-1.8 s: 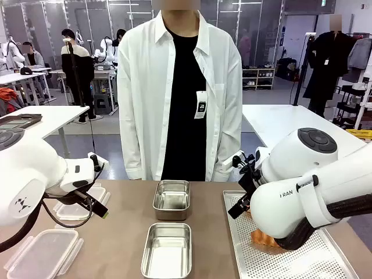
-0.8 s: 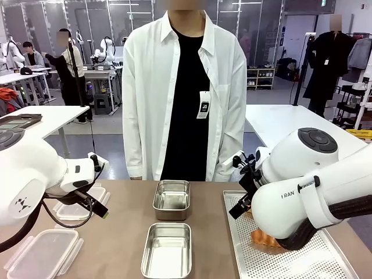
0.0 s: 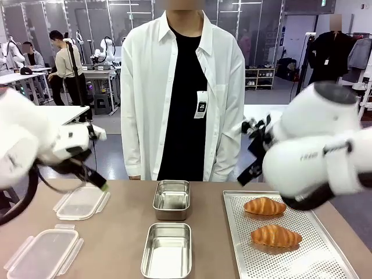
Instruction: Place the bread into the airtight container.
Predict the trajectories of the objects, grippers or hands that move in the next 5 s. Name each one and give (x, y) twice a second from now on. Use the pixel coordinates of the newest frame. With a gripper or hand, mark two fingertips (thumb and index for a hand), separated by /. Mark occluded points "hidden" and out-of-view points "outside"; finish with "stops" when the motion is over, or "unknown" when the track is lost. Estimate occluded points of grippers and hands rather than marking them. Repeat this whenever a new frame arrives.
robot's left gripper: (107, 188)/(89, 177) (34, 114)/(16, 110) outside outside stops
robot's right gripper: (262, 167)/(242, 181) (336, 107)/(311, 116) outside outside outside (347, 103)/(352, 130) (297, 160)/(303, 186) (295, 193)/(301, 219) (286, 205)/(293, 228) (283, 215)/(290, 238) (276, 216)/(283, 238)

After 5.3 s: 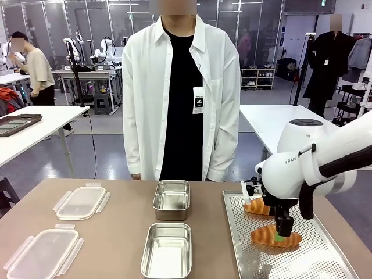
large croissant: (276, 236) (276, 236) (277, 236) (275, 229) (266, 208) (256, 187) (212, 207) (212, 212) (205, 213) (188, 230) (170, 247)
robot's right gripper: (272, 217)/(277, 239) (270, 220)/(274, 241) (272, 228)/(275, 242) (273, 232)/(274, 238) (278, 210)/(278, 216) (254, 186)/(250, 191) (212, 200)/(204, 205) (213, 205)/(204, 209) (205, 208)/(196, 211) (190, 234)/(180, 233) (174, 247)/(164, 246)

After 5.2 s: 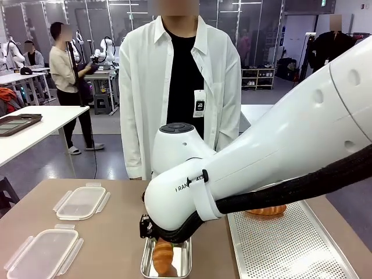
clear plastic lid: (44, 255) (44, 255) (44, 255) (44, 255) (44, 255) (44, 255) (44, 255) (44, 255) (43, 255) (112, 217) (167, 242)
hand on the left: (141, 189)/(137, 197) (142, 189)/(138, 197) (144, 189)/(139, 196) (147, 188)/(143, 196) (154, 188)/(149, 195) (158, 184)/(153, 191) (147, 174)/(143, 182) (95, 209)/(82, 214) (62, 257)/(58, 253) (101, 188)/(87, 202) (145, 236)/(134, 245)
hand on the right: outside outside outside outside outside outside outside (176, 160)/(173, 170) (162, 174)/(160, 184) (171, 187)/(170, 206) (191, 241)/(202, 257)
robot's right gripper: (175, 249)/(155, 246) (175, 249)/(149, 245) (180, 245)/(149, 240) (183, 244)/(152, 241) (183, 245)/(152, 241) (183, 243)/(152, 240) (193, 221)/(158, 220) (255, 180)/(223, 181) (291, 177)/(268, 180) (290, 183)/(270, 189) (324, 169)/(305, 164)

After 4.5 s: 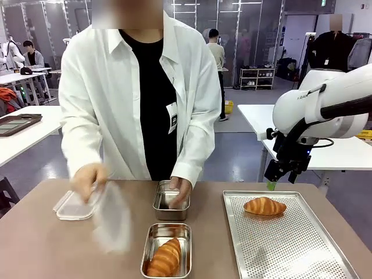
clear plastic lid: (112, 217) (167, 242) (167, 245) (166, 248) stops
hand on the left: (101, 188)/(87, 202) (145, 236)/(134, 245) (145, 239)/(136, 249) (145, 242)/(138, 254) (158, 257)/(151, 271) (153, 236)/(149, 249) (135, 190)/(135, 199) (136, 175)/(135, 183) (152, 180)/(146, 187) (169, 180)/(163, 188) (166, 180)/(161, 188)
hand on the right: (171, 187)/(170, 206) (191, 241)/(202, 257) (190, 243)/(200, 262) (189, 245)/(198, 266) (171, 228)/(174, 249) (189, 198)/(189, 215) (232, 163)/(233, 174) outside outside outside outside
robot's right gripper: (290, 183)/(270, 189) (324, 169)/(305, 164) outside outside outside outside outside (355, 176)/(337, 174) (299, 177)/(292, 193) (281, 193)/(285, 211) (282, 191)/(286, 210)

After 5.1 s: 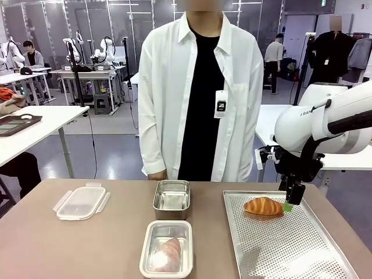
small croissant: (264, 206) (264, 206) (264, 206) (264, 206) (264, 206) (265, 205) (266, 204) (252, 199) (227, 192) (207, 187) (189, 183)
hand on the left: (165, 180)/(160, 188) (144, 182)/(140, 190) (137, 183)/(132, 191) (141, 183)/(136, 191) (148, 184)/(143, 191) (151, 184)/(145, 191) (149, 183)/(144, 191) (142, 183)/(137, 191) (132, 183)/(127, 191) (132, 183)/(127, 191) (138, 183)/(133, 191)
robot's right gripper: (282, 191)/(286, 210) (274, 186)/(279, 204) (265, 185)/(272, 202) (263, 192)/(269, 208) (262, 198)/(267, 212) (262, 203)/(264, 212) (264, 204)/(265, 209) (262, 189)/(263, 194) (231, 185)/(230, 191) (204, 191)/(202, 197) (179, 181)/(175, 186)

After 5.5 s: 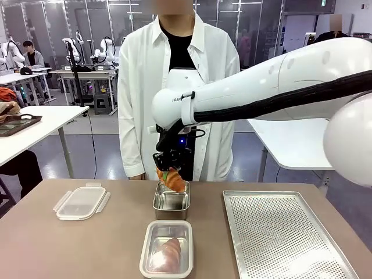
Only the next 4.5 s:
small croissant: (171, 179) (178, 187) (180, 192) (177, 196) (174, 201) stops
hand on the left: (145, 183)/(139, 191) (147, 181)/(142, 189) (147, 179)/(142, 187) (143, 179)/(139, 186) (137, 179)/(132, 185) (136, 181)/(132, 188) (136, 184)/(131, 191) (132, 179)/(128, 186) (128, 175)/(125, 181) (126, 173)/(123, 178)
robot's right gripper: (174, 176)/(165, 178) (181, 182)/(172, 183) (184, 188)/(174, 190) (186, 189)/(165, 191) (183, 187)/(161, 189) (183, 187)/(161, 189) (183, 187)/(161, 189) (182, 182)/(159, 184) (198, 151)/(174, 152) (261, 134)/(241, 134)

